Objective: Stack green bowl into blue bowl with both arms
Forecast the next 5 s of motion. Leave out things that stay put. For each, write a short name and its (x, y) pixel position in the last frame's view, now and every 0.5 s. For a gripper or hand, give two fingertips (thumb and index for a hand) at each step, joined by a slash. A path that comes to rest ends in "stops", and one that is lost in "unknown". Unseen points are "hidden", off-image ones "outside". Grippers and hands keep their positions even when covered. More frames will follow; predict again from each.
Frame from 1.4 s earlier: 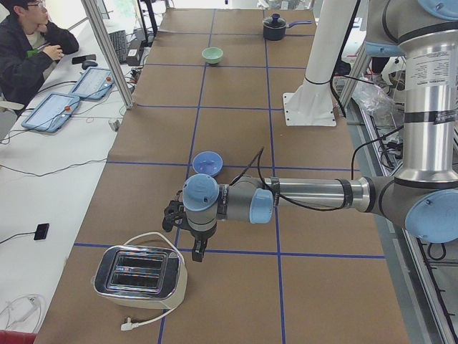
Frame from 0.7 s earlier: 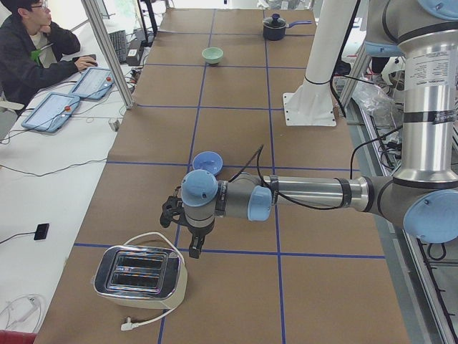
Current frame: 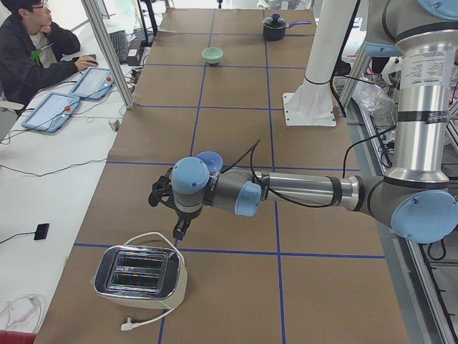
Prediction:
blue bowl: (208, 164) (208, 164) (208, 164) (208, 164) (207, 163) (204, 146) (203, 129) (212, 114) (221, 100) stops
robot's left gripper: (181, 229)/(193, 205) (184, 210)/(194, 188) (193, 195)/(200, 177) (197, 185)/(203, 169) (199, 178)/(202, 172) (203, 164)/(203, 163) (204, 134)/(204, 134) (217, 115)/(217, 115) (222, 110)/(222, 110) stops
robot's right gripper: (220, 14)/(218, 8) (217, 20)/(215, 14) (216, 23)/(213, 18) stops

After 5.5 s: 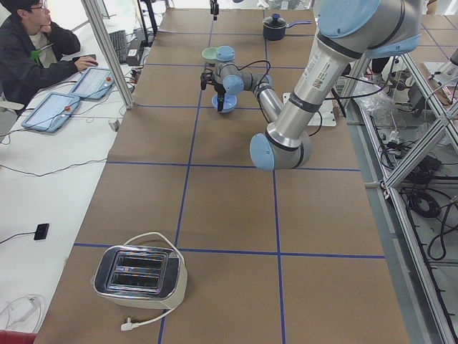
robot's left gripper: (218, 112)/(219, 99) (192, 128)/(198, 114) (163, 171)/(175, 154) (161, 253)/(177, 226) (194, 278)/(200, 248) (198, 281)/(203, 251) stops
robot's right gripper: (216, 24)/(213, 18) (215, 27)/(212, 21) (213, 34)/(211, 28) (213, 37)/(211, 32) (214, 39)/(212, 33) (215, 48)/(212, 42) (214, 54)/(212, 49) (214, 53)/(214, 52) stops

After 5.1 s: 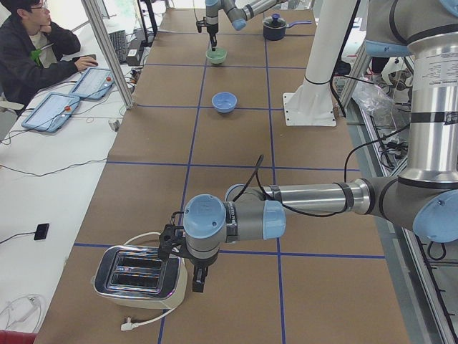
green bowl: (216, 56) (213, 55) (210, 53) (215, 66) (222, 83) (227, 96) (226, 97) (224, 98) stops
hand on the right: (41, 29)/(44, 26) (41, 29)/(44, 26) (41, 29)/(44, 26) (41, 29)/(44, 26) (41, 29)/(44, 25) (40, 29)/(44, 24) (39, 29)/(40, 21) (37, 28)/(37, 17) (35, 29)/(34, 17) (34, 29)/(34, 18) (37, 29)/(40, 18)
robot's right gripper: (215, 54)/(214, 52) (213, 51)/(213, 50) (210, 49)/(210, 49) (220, 71)/(220, 71) (230, 87)/(230, 86) (229, 92)/(229, 91) (227, 93)/(227, 92) stops

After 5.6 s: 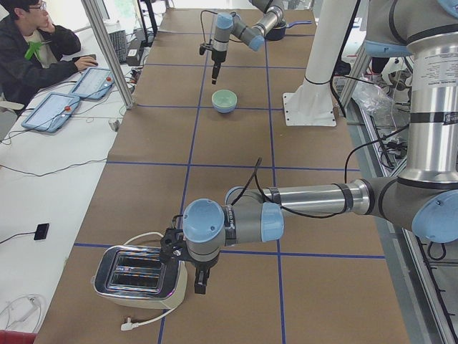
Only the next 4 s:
hand on the left: (89, 58)/(97, 62) (89, 58)/(97, 62) (89, 58)/(97, 62) (89, 58)/(97, 62) (89, 58)/(97, 62) (89, 58)/(97, 62) (57, 57)/(65, 60) (37, 57)/(44, 59) (44, 60)/(51, 62)
robot's left gripper: (202, 285)/(207, 255) (201, 268)/(204, 239) (198, 242)/(201, 215) (199, 240)/(202, 214) (202, 244)/(206, 217) (203, 244)/(206, 218) (203, 245)/(206, 218) (204, 247)/(207, 220) (207, 251)/(209, 224)
robot's right gripper: (211, 83)/(213, 76) (194, 50)/(194, 43) (198, 25)/(197, 19) (215, 13)/(214, 7) (221, 8)/(221, 3) stops

